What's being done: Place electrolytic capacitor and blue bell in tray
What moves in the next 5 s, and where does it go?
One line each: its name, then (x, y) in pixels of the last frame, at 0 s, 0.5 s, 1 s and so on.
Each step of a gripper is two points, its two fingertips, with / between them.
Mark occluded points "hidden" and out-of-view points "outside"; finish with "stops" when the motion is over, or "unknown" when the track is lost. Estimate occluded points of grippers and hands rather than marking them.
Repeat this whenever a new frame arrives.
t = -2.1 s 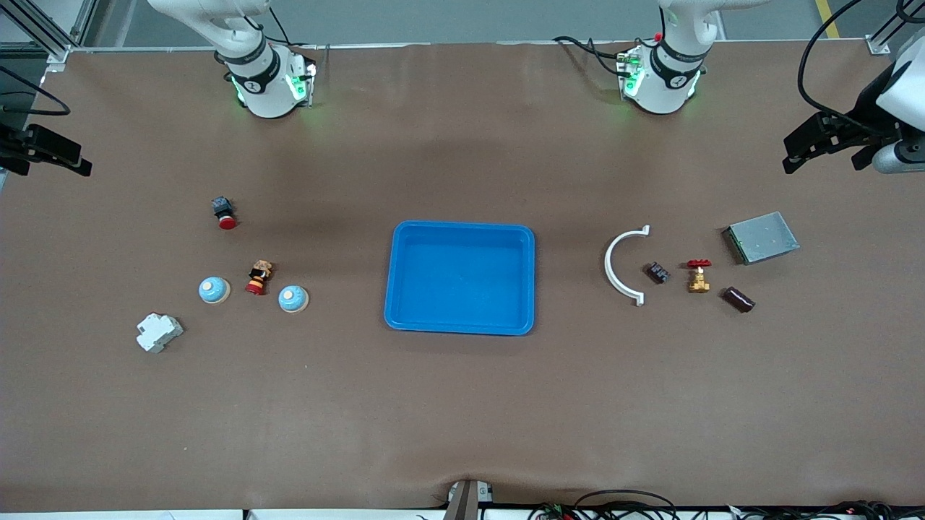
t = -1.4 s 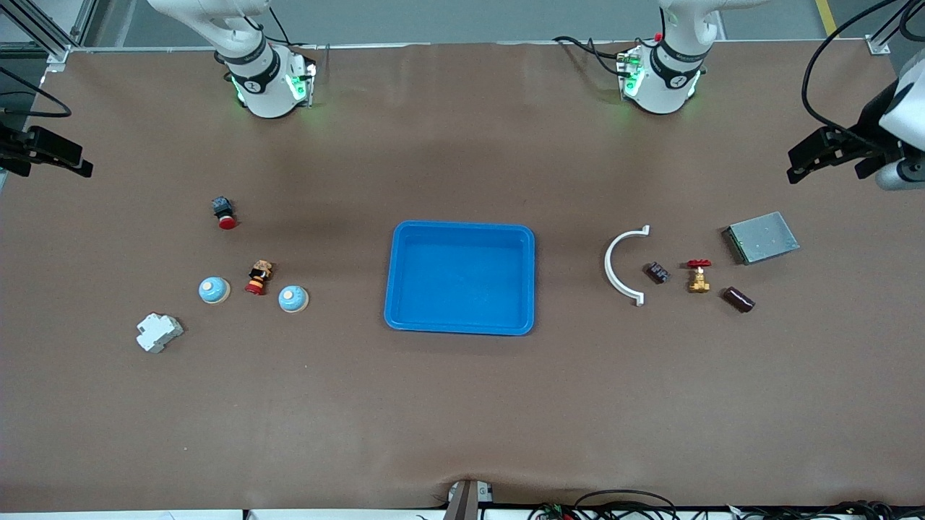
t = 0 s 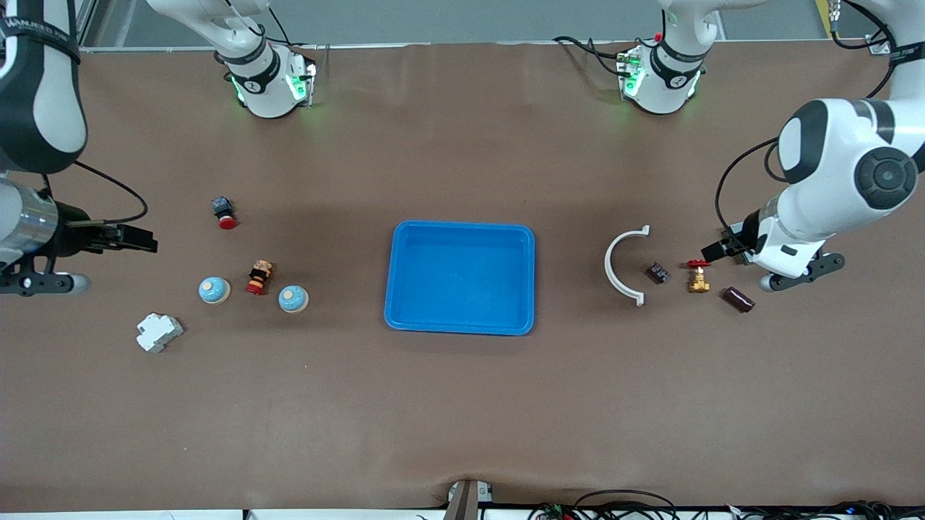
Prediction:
robot's left gripper: (708, 257)/(749, 242) (678, 268)/(713, 247) (662, 279)/(689, 255) (659, 279)/(683, 257) (655, 280)/(675, 258) (653, 278)/(670, 259) (654, 275)/(663, 266) (659, 281)/(668, 272) (672, 284)/(682, 274) (669, 285)/(679, 274) (656, 283)/(665, 273)
robot's right gripper: (105, 248)/(154, 247) (167, 265)/(214, 267) (199, 294)/(242, 295) (235, 298)/(274, 299) (253, 298)/(292, 298) (255, 299)/(293, 299) (255, 300)/(293, 299) (259, 298)/(297, 298) (269, 297)/(306, 296) stops

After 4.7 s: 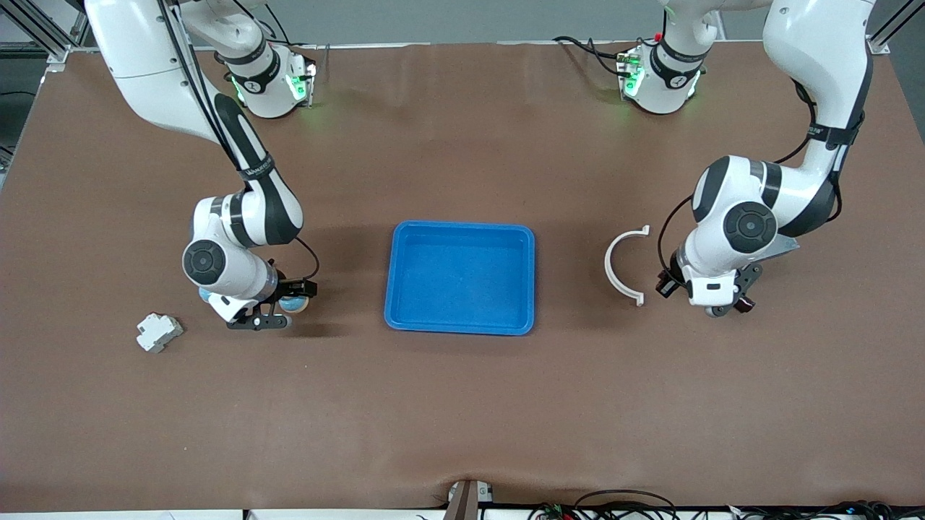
blue bell: (293, 299) (293, 300) (293, 301) (306, 290) (330, 273) (375, 254) (400, 251) (414, 251) (421, 251) stops
small black capacitor: (666, 285) (657, 283) (654, 283) (653, 283) (653, 283) (650, 282) (650, 282) (652, 283) (651, 284) (634, 285) (609, 286)
robot's left gripper: (664, 285)/(673, 274) (655, 283)/(664, 272) (652, 282)/(661, 271) (651, 282)/(661, 271) (650, 282)/(659, 271) (647, 282)/(657, 272) (647, 282)/(657, 272) (649, 283)/(658, 272) (648, 283)/(657, 272) (646, 283)/(655, 272) (608, 284)/(615, 272)
robot's right gripper: (273, 295)/(310, 293) (275, 294)/(311, 293) (281, 297)/(307, 296) (281, 292)/(306, 292) (318, 264)/(345, 267) (362, 239)/(389, 245) (390, 238)/(416, 243) (401, 242)/(426, 247) (409, 242)/(434, 246) (412, 242)/(436, 246) (407, 241)/(442, 246)

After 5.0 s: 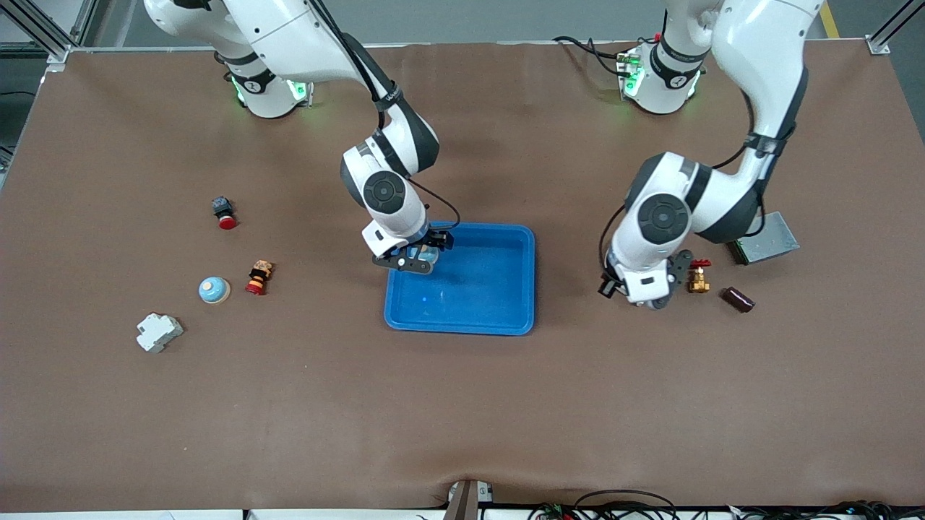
small black capacitor: (608, 286) (542, 284) (513, 276) (501, 271) stops
robot's left gripper: (606, 284)/(613, 272) (543, 283)/(549, 271) (509, 271)/(514, 259) (500, 268)/(506, 253) (528, 287)/(543, 250) (638, 295)/(661, 257) (704, 317)/(726, 282) (720, 324)/(741, 292) (722, 318)/(742, 288) (718, 312)/(725, 301) (691, 309)/(698, 298)
robot's right gripper: (407, 241)/(442, 246) (384, 233)/(423, 240) (277, 237)/(320, 237) (220, 246)/(265, 242) (147, 272)/(191, 264) (153, 290)/(194, 280) (171, 298)/(209, 289) (179, 297)/(217, 288) (183, 296)/(220, 287) (187, 295)/(224, 286) (190, 294)/(226, 286)

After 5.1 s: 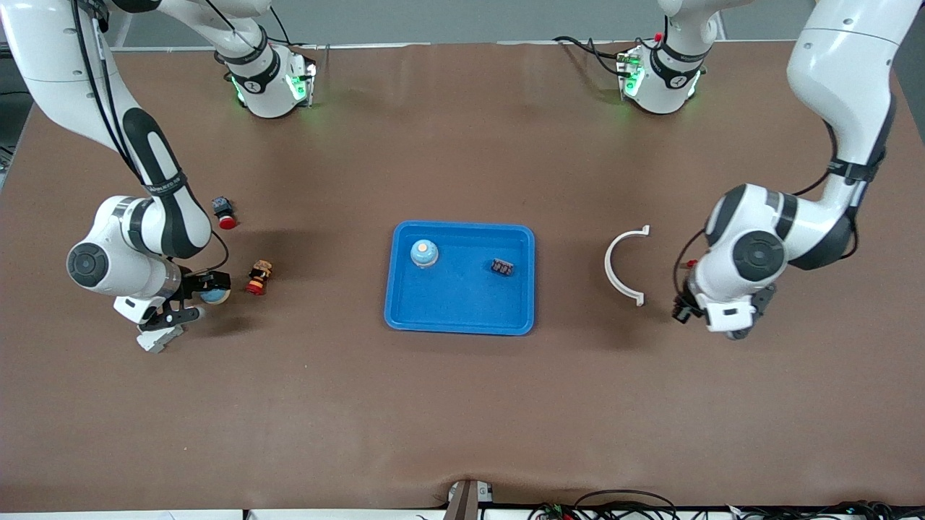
blue bell: (214, 290) (211, 292) (211, 292) (227, 289) (291, 284) (344, 283) (372, 290) (399, 297) (412, 299) stops
robot's left gripper: (677, 307)/(685, 296) (576, 292)/(583, 281) (518, 290)/(525, 279) (493, 295)/(499, 285) (496, 309)/(510, 284) (558, 305)/(587, 271) (655, 281)/(696, 249) (770, 269)/(817, 240) (844, 257)/(899, 237) (815, 206)/(877, 193) (803, 173)/(866, 161)
robot's right gripper: (190, 295)/(226, 286) (197, 294)/(222, 288) (197, 294)/(222, 288) (208, 288)/(235, 286) (284, 278)/(311, 282) (335, 278)/(361, 285) (379, 286)/(403, 295) (394, 292)/(418, 301) (400, 292)/(423, 301) (403, 292)/(426, 300) (403, 290)/(438, 301)

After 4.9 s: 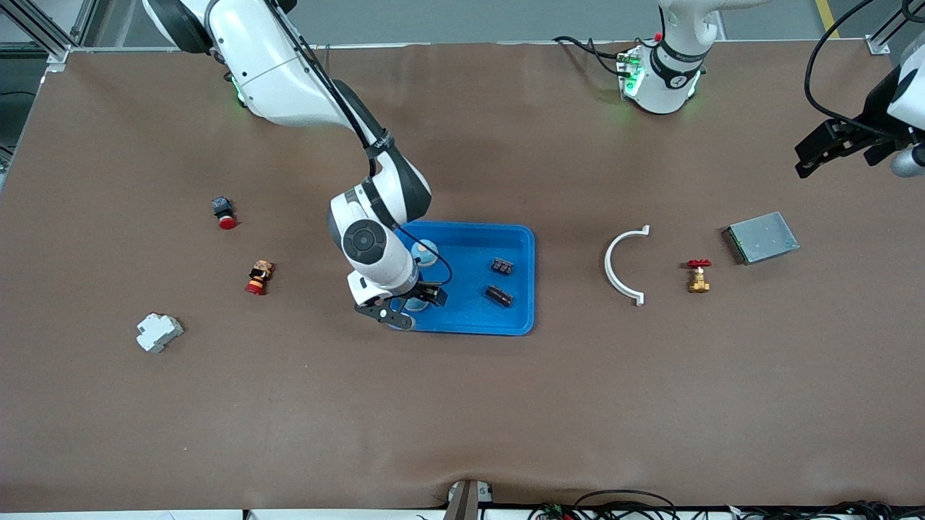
robot's left gripper: (801, 174)/(864, 162) (800, 182)/(862, 171) (785, 176)/(847, 171) (784, 166)/(847, 162) (780, 163)/(842, 161) (783, 168)/(846, 165) (791, 176)/(854, 173) (792, 178)/(856, 176) (790, 181)/(853, 180) (795, 180)/(858, 178) (799, 177)/(863, 175)
robot's right gripper: (402, 290)/(437, 301) (389, 266)/(428, 278) (344, 225)/(388, 238) (255, 173)/(304, 185) (156, 169)/(206, 176) (79, 183)/(134, 185) (41, 189)/(100, 196) (34, 190)/(93, 193) (33, 182)/(92, 186) stops

